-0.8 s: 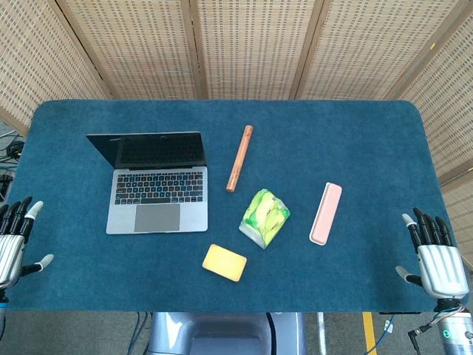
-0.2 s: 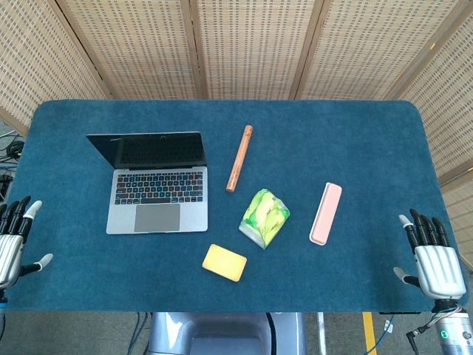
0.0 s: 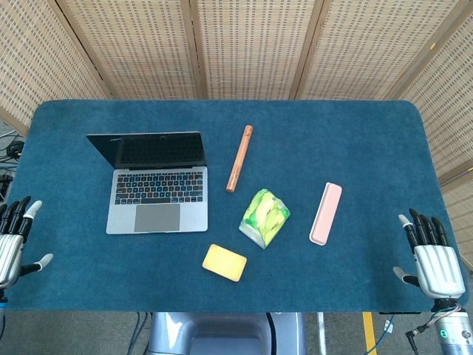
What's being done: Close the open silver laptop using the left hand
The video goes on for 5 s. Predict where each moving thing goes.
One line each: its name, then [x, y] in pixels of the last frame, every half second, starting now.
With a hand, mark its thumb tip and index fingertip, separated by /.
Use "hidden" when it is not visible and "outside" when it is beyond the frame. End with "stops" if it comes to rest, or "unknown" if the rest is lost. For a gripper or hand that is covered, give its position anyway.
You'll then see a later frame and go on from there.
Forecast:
silver laptop: [155, 182] [155, 182] [155, 182] [155, 182] [155, 182] [155, 182] [155, 182] [155, 182] [155, 185] [156, 191] [157, 199]
left robot hand: [51, 256]/[40, 203] [57, 255]/[48, 201] [64, 246]/[58, 195] [78, 209]/[78, 166] [95, 180]/[101, 140] [108, 163]/[117, 128] [121, 156]/[131, 126] [128, 154]/[138, 129] [126, 154]/[137, 137] [126, 157]/[138, 146] [128, 164]/[138, 162]
right robot hand: [395, 268]/[401, 216] [395, 269]/[400, 217] [395, 270]/[400, 218] [394, 271]/[398, 218] [392, 271]/[395, 219] [387, 273]/[390, 221] stops

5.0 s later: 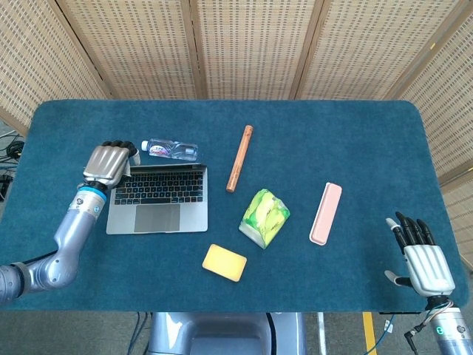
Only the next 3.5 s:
left robot hand: [128, 164]/[138, 162] [131, 175]/[140, 173] [132, 188]/[141, 187] [138, 203]/[146, 203] [143, 214]/[150, 216] [145, 220]/[151, 220] [132, 220]/[140, 202] [104, 229]/[103, 186]

